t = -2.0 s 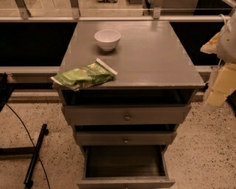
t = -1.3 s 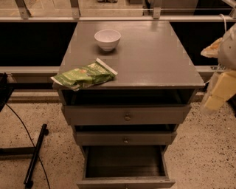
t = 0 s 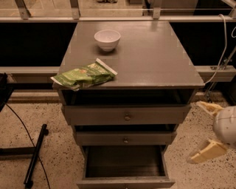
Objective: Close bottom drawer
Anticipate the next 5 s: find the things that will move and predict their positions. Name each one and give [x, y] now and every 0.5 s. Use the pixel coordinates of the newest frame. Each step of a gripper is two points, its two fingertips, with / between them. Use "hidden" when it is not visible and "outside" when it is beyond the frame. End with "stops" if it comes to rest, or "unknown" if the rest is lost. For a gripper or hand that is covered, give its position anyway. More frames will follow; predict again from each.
robot gripper with yellow fingers: [197, 103]/[188, 161] [183, 118]/[173, 168] [177, 123]/[168, 170] [170, 128]/[163, 174] [159, 140]/[156, 185] [150, 154]/[153, 188] [147, 158]/[150, 188] [149, 162]/[152, 188] [153, 168]/[155, 188] [151, 177]/[152, 188] [149, 186]/[150, 188]

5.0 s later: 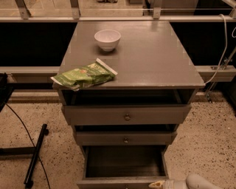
grey bottom drawer: [126, 168] [126, 168] [126, 168] [126, 168] [126, 166] [125, 163] [125, 159] [125, 157] [125, 154] stops
robot gripper with yellow fingers: [149, 186]/[150, 188] [150, 188]/[151, 188] [148, 188]/[149, 188] [141, 188]/[142, 188] [137, 184]/[137, 186] [135, 180]/[135, 182] [133, 175]/[133, 178] [134, 169]/[134, 171] [135, 163]/[135, 165] [136, 159]/[136, 161] [137, 159]/[137, 161]

